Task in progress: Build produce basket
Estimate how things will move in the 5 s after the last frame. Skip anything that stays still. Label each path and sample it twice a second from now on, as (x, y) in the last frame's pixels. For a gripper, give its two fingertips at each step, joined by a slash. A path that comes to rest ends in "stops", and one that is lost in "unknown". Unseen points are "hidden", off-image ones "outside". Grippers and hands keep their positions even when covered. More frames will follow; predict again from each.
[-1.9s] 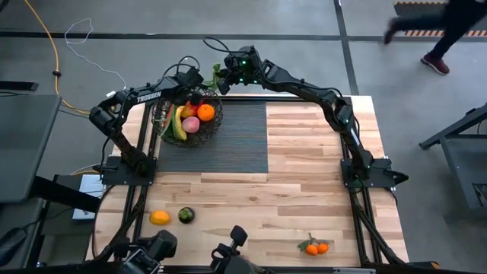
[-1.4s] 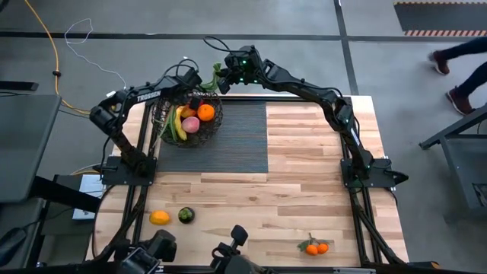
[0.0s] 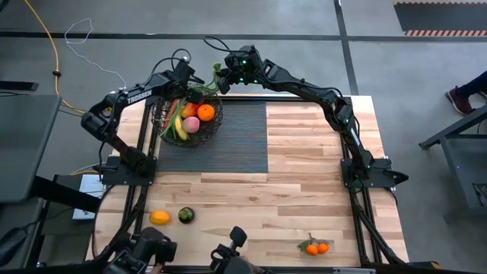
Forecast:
bundle of long green beans: (186, 100) (186, 102) (186, 103) (186, 108) (188, 110) (190, 111) (192, 113) (192, 114) stops
robot's left gripper: (178, 91)/(189, 95) (180, 91)/(190, 94) (180, 68)/(189, 68) (169, 62)/(177, 63) (175, 67)/(181, 68) stops
robot's right gripper: (217, 74)/(218, 73) (217, 74)/(218, 73) (211, 79)/(211, 79) (206, 106)/(206, 105) (205, 125)/(204, 124) (207, 132)/(206, 131) (208, 131)/(207, 129) (210, 130)/(207, 120) (209, 132)/(206, 120) (208, 138)/(205, 126) (221, 118)/(220, 106)

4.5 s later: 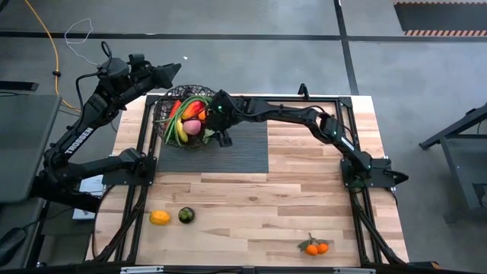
robot's left gripper: (173, 65)/(180, 65) (175, 65)/(181, 66) (176, 90)/(180, 96) (183, 103)/(184, 110) (195, 112)/(194, 120) (209, 132)/(208, 143) stops
robot's right gripper: (208, 138)/(205, 126) (221, 118)/(220, 106) (239, 118)/(238, 108) (243, 133)/(244, 123) (267, 142)/(270, 133) (277, 152)/(277, 141) (277, 153)/(276, 140) (285, 173)/(288, 167) (314, 231)/(325, 227) (307, 236)/(318, 233) (309, 238)/(317, 236)

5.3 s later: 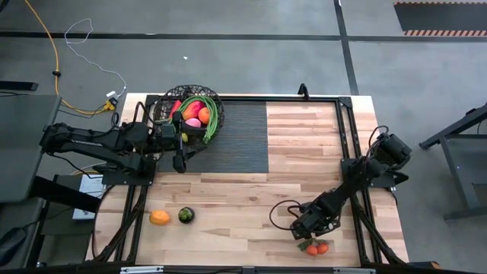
pair of tangerines with leaves: (315, 247) (317, 243) (320, 238) (288, 195) (263, 151) (253, 145) (245, 158) (244, 161) (244, 161) (246, 164) (236, 151)
robot's left gripper: (207, 131)/(208, 146) (207, 132)/(208, 146) (207, 131)/(208, 146) (206, 135)/(204, 148) (199, 125)/(198, 137) (205, 126)/(206, 138) (234, 145)/(233, 159) (247, 149)/(246, 162) (251, 155)/(249, 164) (251, 157)/(251, 157) (240, 147)/(240, 147)
robot's right gripper: (309, 239)/(317, 237) (312, 237)/(317, 235) (315, 231)/(315, 230) (285, 185)/(285, 185) (258, 133)/(258, 133) (260, 135)/(260, 135) (246, 151)/(246, 151) (244, 155)/(244, 155) (244, 156)/(244, 156) (244, 154)/(244, 154) (253, 146)/(252, 137)

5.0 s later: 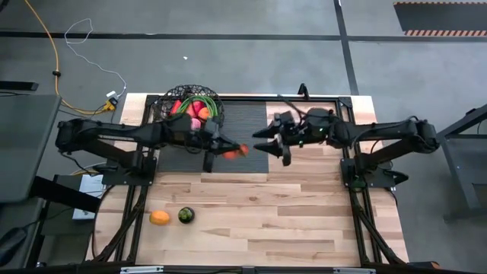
pair of tangerines with leaves: (236, 151) (206, 143) (196, 143) (196, 131) (196, 111) (195, 126) (198, 131) (200, 135) stops
robot's left gripper: (240, 147)/(240, 147) (201, 133)/(201, 133) (197, 138)/(197, 138) (199, 130)/(199, 130) (200, 106)/(200, 106) (196, 126)/(196, 126) (201, 127)/(201, 127) (198, 120)/(203, 125) (197, 100)/(200, 108) (189, 134)/(188, 141) (191, 140)/(189, 147)
robot's right gripper: (253, 146)/(252, 137) (277, 135)/(278, 124) (279, 147)/(278, 136) (280, 149)/(278, 137) (279, 150)/(277, 139) (279, 150)/(277, 138) (279, 149)/(277, 138) (279, 149)/(277, 138) (279, 148)/(277, 137) (278, 147)/(278, 135) (278, 144)/(278, 133)

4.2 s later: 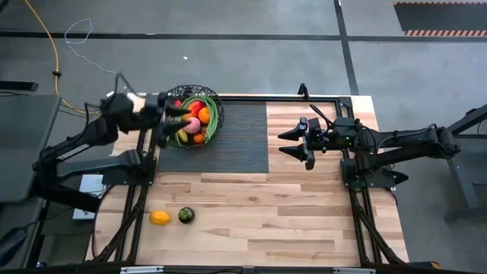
robot's left gripper: (192, 111)/(192, 121) (191, 139)/(189, 146) (192, 139)/(190, 146) (192, 135)/(191, 142) (192, 134)/(191, 141) (193, 131)/(191, 144) (200, 164)/(193, 179) (188, 206)/(181, 222) (188, 208)/(183, 223) (186, 209)/(183, 221) (186, 211)/(184, 217)

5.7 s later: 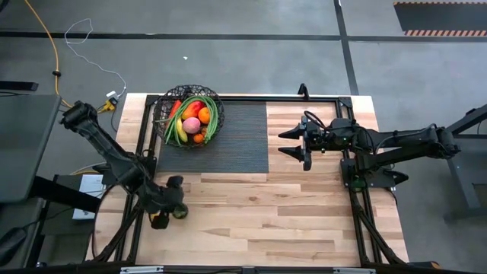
robot's left gripper: (185, 211)/(185, 211) (185, 202)/(184, 204) (186, 207)/(183, 218) (186, 208)/(183, 219) (186, 206)/(182, 218) (176, 201)/(172, 212) (178, 204)/(175, 214) (177, 207)/(175, 213) (174, 210)/(172, 216) (173, 213)/(171, 220) (173, 214)/(170, 221)

